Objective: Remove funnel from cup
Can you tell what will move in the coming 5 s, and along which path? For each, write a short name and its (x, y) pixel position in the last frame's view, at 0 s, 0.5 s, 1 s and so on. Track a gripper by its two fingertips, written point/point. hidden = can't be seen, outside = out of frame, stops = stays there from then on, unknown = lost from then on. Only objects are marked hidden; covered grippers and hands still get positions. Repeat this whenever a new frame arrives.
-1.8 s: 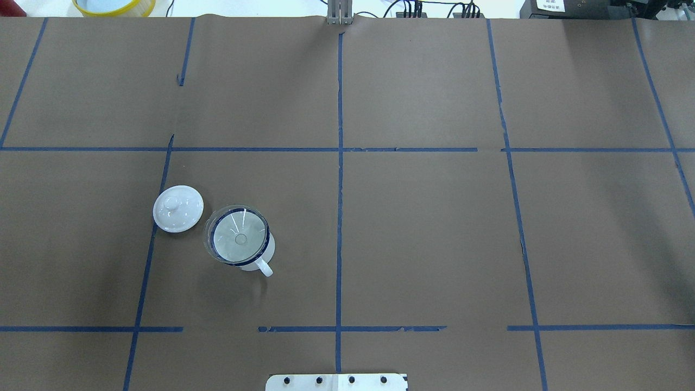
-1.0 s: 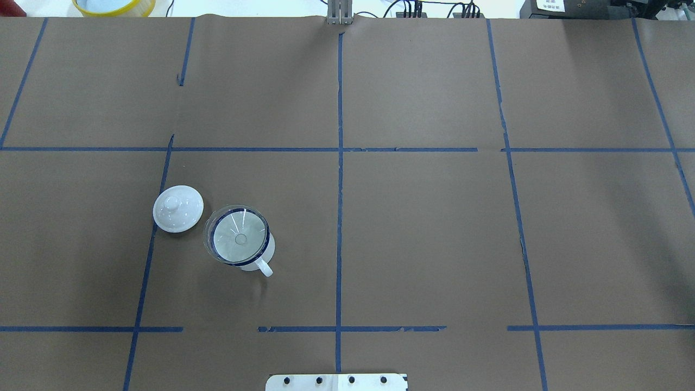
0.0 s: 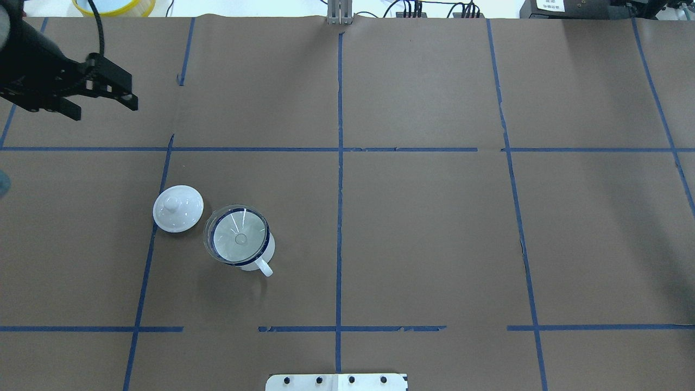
clear plastic funnel: (237, 235) (237, 235) (237, 235) (237, 235) (237, 235) (237, 235) (221, 208) (199, 168) (176, 128) (189, 108) (202, 88)
robot's left gripper: (81, 115)/(134, 107) (173, 165)/(228, 160) (216, 195)/(266, 195) (236, 215)/(282, 213) (241, 233)/(287, 229) (252, 237)/(279, 234) (267, 233)/(269, 233) (245, 186)/(247, 186) (207, 104)/(209, 102) (205, 43)/(206, 41) (203, 36)/(203, 34)

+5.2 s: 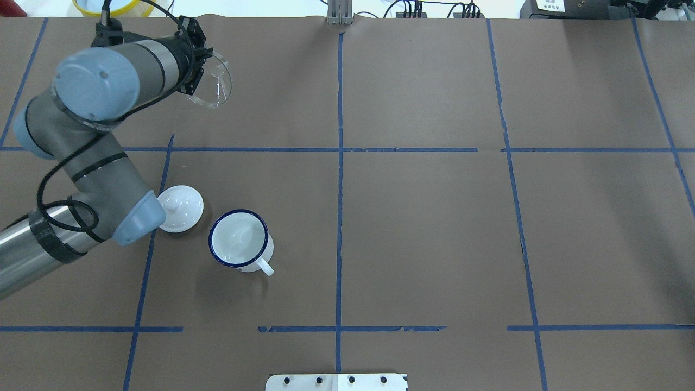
clear plastic funnel: (207, 80) (219, 105) (221, 115) (218, 119) (215, 122) (212, 122) (210, 120) (208, 120) stops
robot's left gripper: (207, 53)/(208, 50) (216, 83)/(216, 81) (218, 91)/(218, 89) (215, 92)/(215, 89) (210, 109)/(213, 77) (211, 120)/(222, 86) (193, 146)/(213, 115) (157, 165)/(188, 140) (141, 173)/(180, 156) (151, 190)/(192, 179) (158, 204)/(196, 196)

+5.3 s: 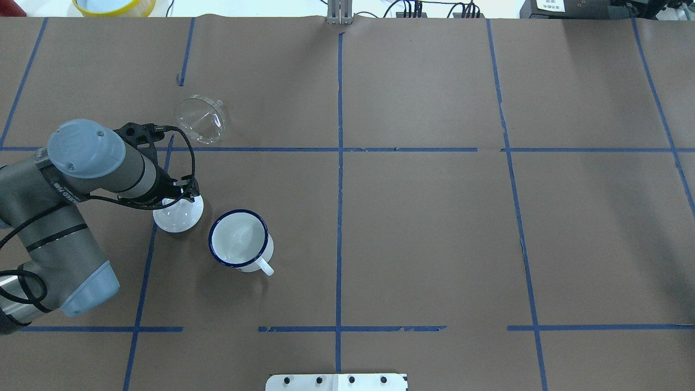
white lid with knob: (178, 209) (178, 209) (180, 208) (171, 198) (150, 180) (190, 204) (218, 224) (233, 234) stops
robot's left gripper: (161, 205)/(192, 198) (163, 204)/(188, 200) (166, 203)/(185, 200) (156, 192)/(173, 189) (128, 170)/(147, 166) (175, 199)/(194, 192) (213, 226)/(230, 218) (218, 227)/(236, 219) (219, 227)/(236, 219) (218, 227)/(242, 217) (207, 229)/(253, 211)

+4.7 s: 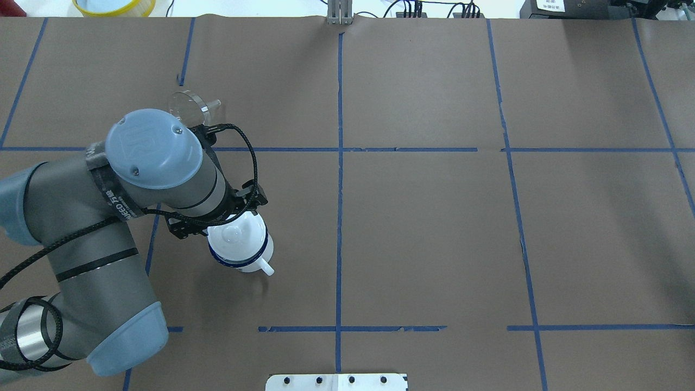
robot's left gripper: (210, 229)/(250, 213) (210, 228)/(256, 210) (227, 212)/(271, 194) (234, 205)/(277, 188) (236, 205)/(278, 188) (236, 206)/(278, 189) (237, 205)/(279, 188) (220, 167)/(265, 151) (144, 101)/(193, 95) (25, 58)/(76, 63) outside

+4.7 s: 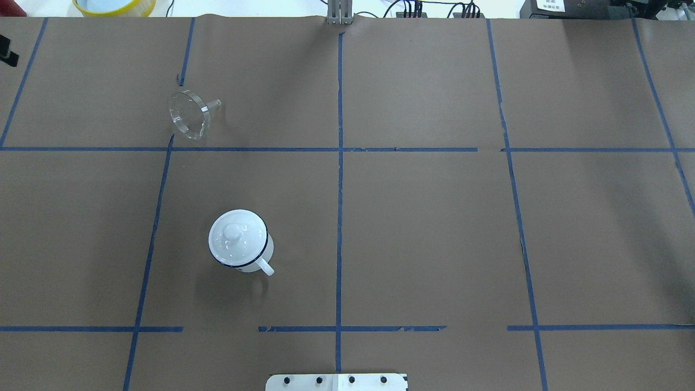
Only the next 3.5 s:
robot's left gripper: outside/(13, 63) outside outside outside stops

